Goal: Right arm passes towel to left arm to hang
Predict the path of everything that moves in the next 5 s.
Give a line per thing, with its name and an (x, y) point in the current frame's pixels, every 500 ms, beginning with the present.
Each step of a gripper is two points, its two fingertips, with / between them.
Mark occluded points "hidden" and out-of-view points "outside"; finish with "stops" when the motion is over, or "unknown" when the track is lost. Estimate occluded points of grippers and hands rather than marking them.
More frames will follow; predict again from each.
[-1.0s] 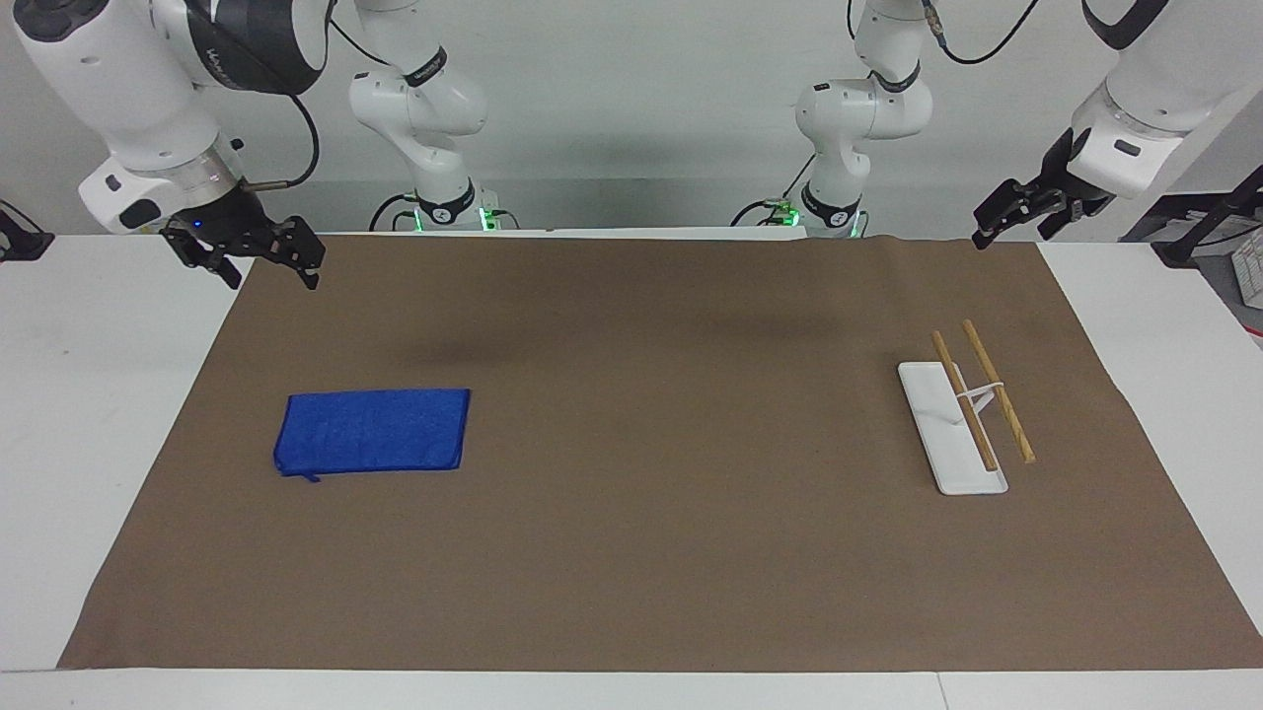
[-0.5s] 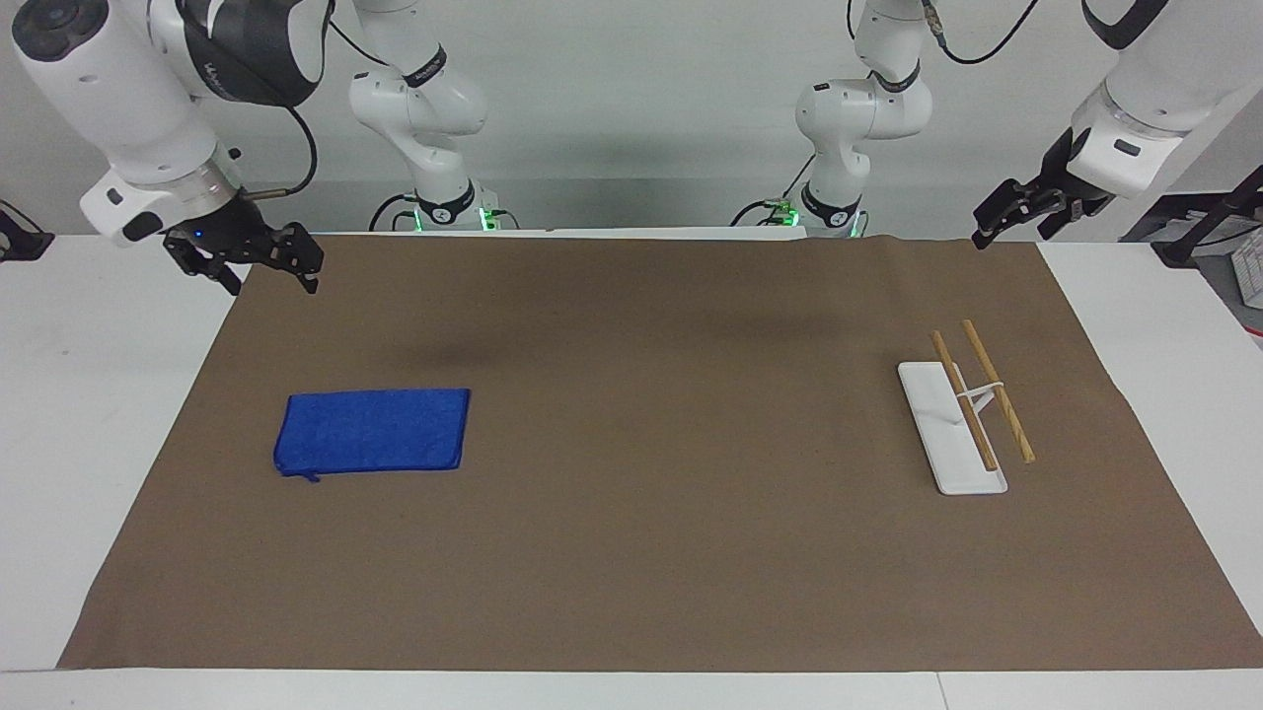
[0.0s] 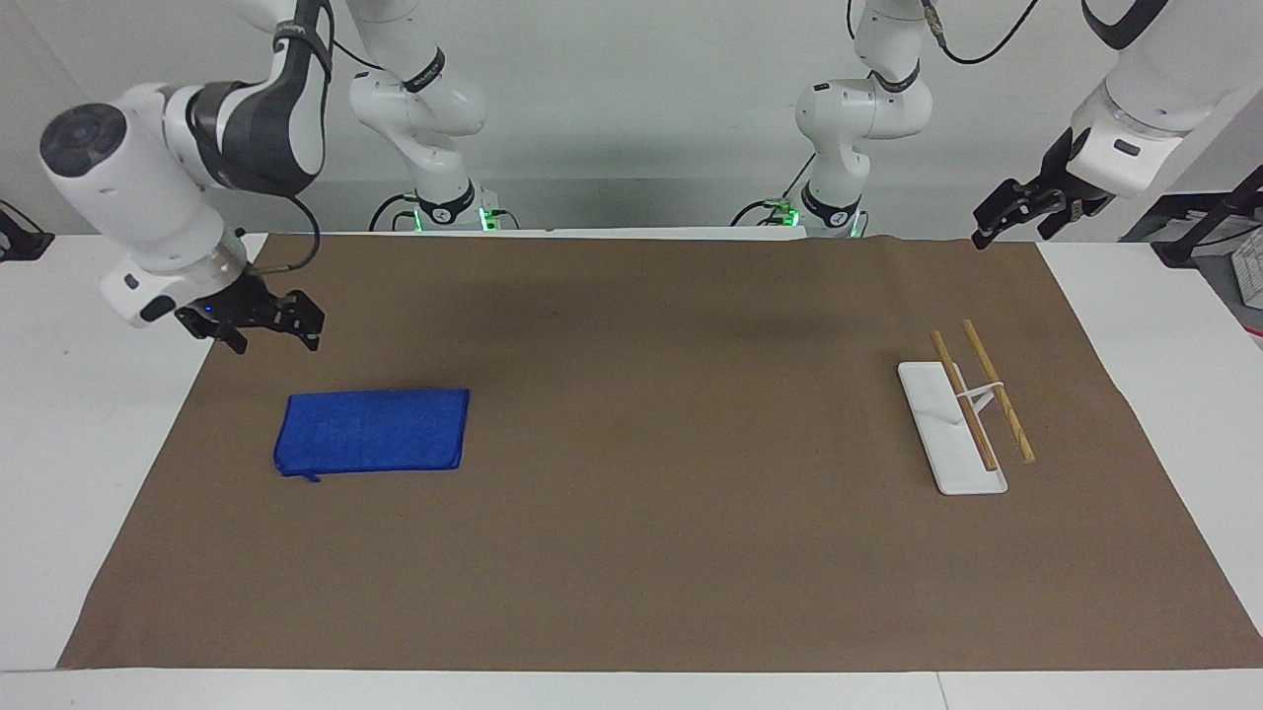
blue towel: (373, 432) (373, 432) (373, 432) (373, 432) (374, 431) (396, 417) (489, 373) (638, 338) (732, 306) (752, 294) (753, 294)
robot's left gripper: (983, 242)/(1044, 232) (983, 242)/(1044, 232) (983, 242)/(1044, 232) (983, 242)/(1044, 232) (983, 242)/(1044, 232) (983, 242)/(1044, 232) (983, 251)/(1033, 229) (899, 297)/(904, 251) (832, 299)/(811, 252) (794, 302)/(776, 257) (794, 317)/(776, 289)
robot's right gripper: (249, 352)/(315, 349) (307, 423)/(363, 416) (309, 433)/(363, 425) (313, 435)/(365, 427) (332, 435)/(348, 432) (349, 411)/(352, 410) (485, 340)/(488, 341) (650, 310)/(652, 312) (733, 281)/(736, 283) (746, 274)/(748, 276) (746, 275)/(748, 276)

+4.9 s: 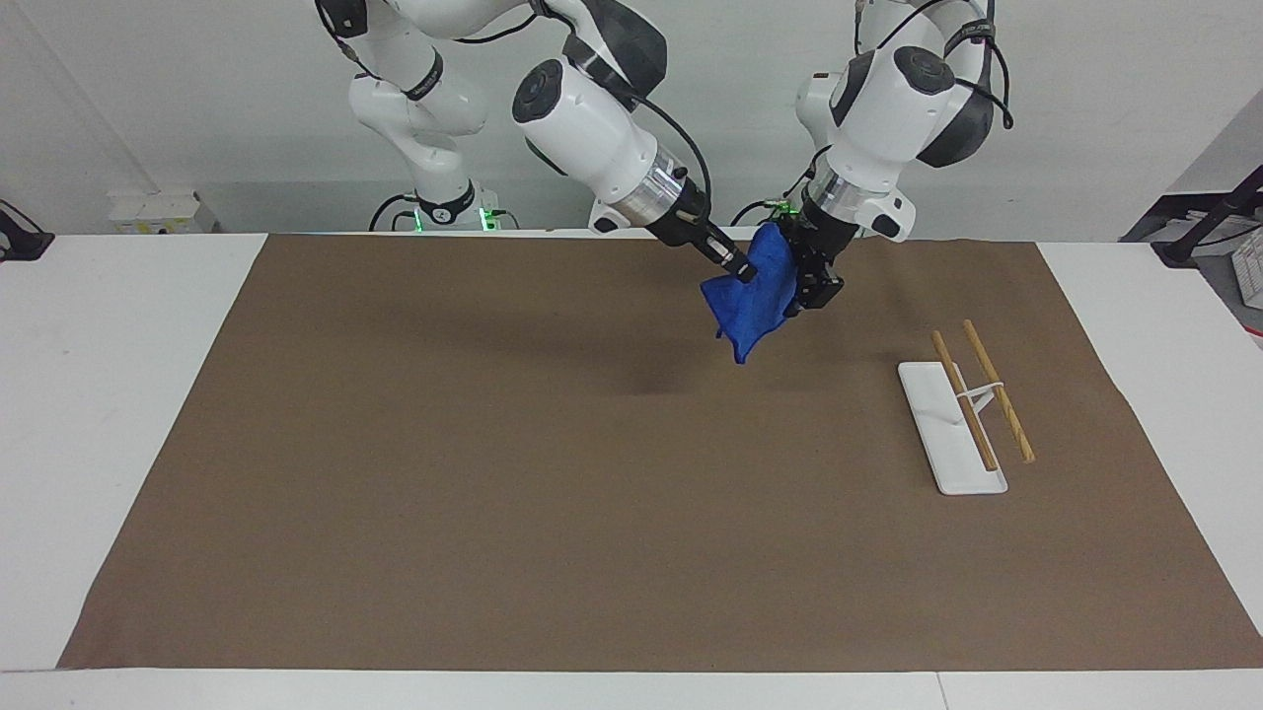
blue towel: (752, 294) (758, 297) (754, 318) (801, 344) (913, 363) (988, 381) (1001, 394) (991, 394) (992, 394) (980, 401) (969, 406)
robot's left gripper: (791, 316)/(770, 282) (795, 310)/(793, 307) (795, 310)/(794, 309) (839, 325)/(839, 324) (965, 347)/(965, 347) (1044, 375)/(1043, 374) (1070, 381)/(1070, 380) (1048, 373)/(1047, 372) (1055, 369)/(1054, 368) (1099, 345)/(1092, 320) (1047, 276)/(1076, 246)
robot's right gripper: (746, 275)/(748, 277) (746, 275)/(748, 276) (744, 272)/(750, 278) (682, 282)/(724, 300) (472, 323)/(533, 330) (258, 311)/(328, 303) (221, 295)/(294, 287) (226, 295)/(299, 291) (226, 295)/(298, 291) (225, 284)/(297, 279) (225, 283)/(297, 278)

